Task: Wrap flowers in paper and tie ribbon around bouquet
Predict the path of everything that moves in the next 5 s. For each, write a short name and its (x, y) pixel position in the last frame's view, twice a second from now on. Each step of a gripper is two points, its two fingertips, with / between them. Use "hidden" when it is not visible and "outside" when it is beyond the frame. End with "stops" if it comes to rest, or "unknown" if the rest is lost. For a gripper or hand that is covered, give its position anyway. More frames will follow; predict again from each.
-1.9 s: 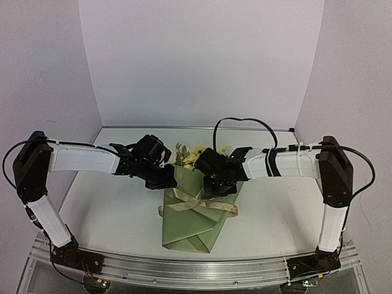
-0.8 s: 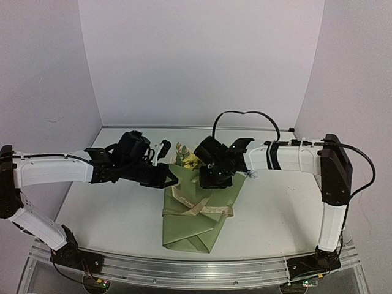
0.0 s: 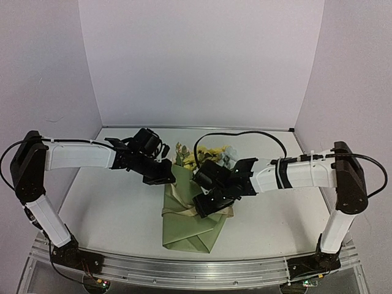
tan ribbon: (195, 209) (195, 209) (195, 209) (196, 209) (196, 209) (196, 208) (193, 201) (190, 199) (189, 199) (190, 200) (190, 203)
left gripper: (175, 182)/(176, 179) (176, 183)/(177, 181) (176, 187)/(177, 184) (177, 186)/(178, 184) (177, 186)/(178, 184) (177, 186)/(178, 183) (178, 186)/(179, 184) (180, 177)/(181, 175) (187, 179)/(188, 176) (197, 188)/(198, 184) (202, 196)/(204, 191)
right gripper: (202, 217)/(199, 213) (193, 222)/(189, 217) (204, 227)/(200, 222) (209, 221)/(204, 214) (206, 221)/(202, 214) (208, 220)/(204, 214) (209, 210)/(206, 204) (208, 206)/(205, 201) (208, 204)/(205, 199) stops

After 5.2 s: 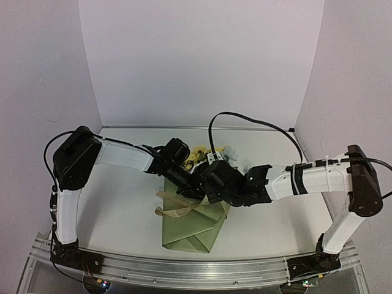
left gripper: (203, 198)/(205, 194) (197, 187)/(201, 183) (190, 184)/(193, 180) (183, 180)/(185, 177) (173, 181)/(176, 177) (154, 191)/(164, 186) (155, 193)/(165, 187) (157, 195)/(167, 189) (159, 197)/(167, 192) (162, 196)/(164, 193) (152, 191)/(154, 189)
right gripper: (211, 203)/(208, 198) (207, 195)/(205, 192) (210, 197)/(208, 194) (213, 199)/(212, 196) (214, 200)/(212, 197) (209, 199)/(206, 195) (209, 199)/(206, 195) (209, 198)/(206, 194) (207, 197)/(204, 194) (207, 198)/(205, 195) (210, 202)/(209, 200)

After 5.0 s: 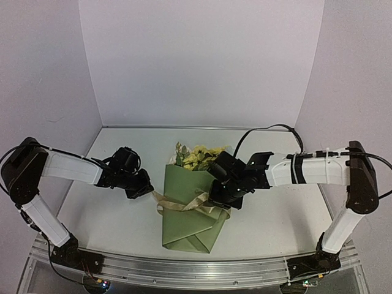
bouquet in green paper: (198, 195) (198, 195) (202, 194) (204, 190) (202, 186) (200, 181) stops
tan ribbon: (191, 205) (186, 203) (189, 203) (188, 203) (186, 201) (186, 197) (186, 199) (185, 201) (185, 203) stops
left gripper: (152, 191)/(154, 189) (134, 188)/(135, 186) (127, 190)/(128, 187) (119, 191)/(121, 189) (110, 197)/(111, 195) (98, 197)/(99, 195) (89, 198)/(91, 196) (86, 199)/(90, 192) (84, 199)/(89, 188) (90, 197)/(97, 182) (121, 199)/(128, 182)
right gripper: (210, 202)/(209, 200) (216, 209)/(215, 206) (244, 207)/(243, 205) (251, 205)/(250, 203) (252, 198)/(251, 195) (266, 197)/(265, 195) (272, 196)/(270, 193) (276, 198)/(273, 193) (280, 199)/(276, 193) (277, 202)/(270, 193) (261, 207)/(250, 194)

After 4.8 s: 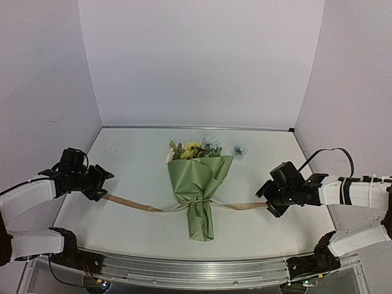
bouquet in green paper: (198, 182) (198, 182) (198, 182) (198, 182) (198, 182) (194, 182) (191, 184) (194, 182) (186, 181) stops
tan ribbon: (184, 205) (184, 205) (185, 204) (186, 204) (187, 202) (185, 201) (184, 204) (187, 198) (191, 201) stops
left gripper: (107, 192)/(115, 176) (149, 211)/(156, 195) (173, 215)/(177, 199) (177, 209)/(179, 205) (175, 205)/(176, 203) (165, 200)/(166, 198) (159, 203)/(160, 202) (163, 198)/(164, 195) (159, 204)/(160, 202) (162, 208)/(164, 206) (167, 206)/(168, 204)
right gripper: (267, 207)/(255, 195) (249, 208)/(240, 192) (239, 211)/(232, 197) (233, 213)/(227, 200) (224, 207)/(222, 204) (218, 202)/(217, 200) (219, 204)/(218, 202) (222, 198)/(222, 196) (200, 187)/(197, 180) (182, 208)/(179, 202) (183, 217)/(178, 208)

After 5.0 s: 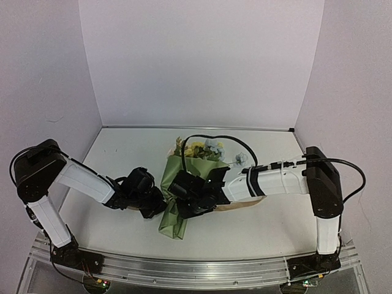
bouquet in green paper: (187, 182) (191, 183) (191, 183) (192, 183) (194, 183) stops
left gripper: (167, 206)/(168, 204) (173, 207)/(174, 205) (173, 208)/(174, 206) (175, 210)/(176, 207) (178, 211)/(179, 208) (181, 212)/(182, 209) (183, 212)/(184, 210) (177, 209)/(178, 206) (171, 206)/(173, 204) (162, 203)/(164, 200) (162, 196)/(163, 193)
right gripper: (183, 217)/(178, 208) (185, 220)/(180, 210) (192, 195)/(189, 188) (201, 193)/(198, 188) (208, 202)/(203, 195) (215, 211)/(209, 201) (221, 219)/(215, 206) (221, 214)/(218, 206) (222, 209)/(220, 206) (225, 205)/(225, 203) (229, 199)/(228, 196)

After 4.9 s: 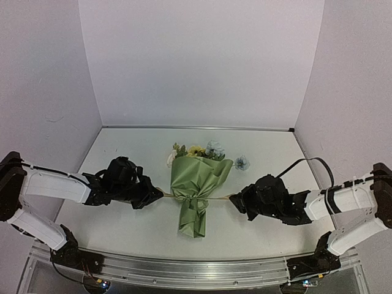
tan ribbon: (195, 198) (192, 201) (190, 203) (188, 206) (187, 206) (187, 206) (190, 206) (200, 205) stops
left gripper: (162, 196)/(164, 194) (160, 196)/(162, 193) (158, 196)/(161, 192) (156, 195)/(159, 192) (155, 214)/(160, 207) (159, 215)/(162, 207) (162, 205)/(166, 197) (192, 195)/(195, 191) (196, 196)/(198, 192) (194, 201)/(197, 198) (192, 203)/(196, 199)
right gripper: (230, 199)/(230, 197) (222, 196)/(220, 191) (214, 192)/(210, 185) (206, 189)/(200, 180) (208, 191)/(201, 182) (209, 189)/(203, 180) (211, 189)/(204, 179) (211, 190)/(205, 179) (215, 195)/(208, 185) (207, 203)/(200, 193) (205, 205)/(197, 196)

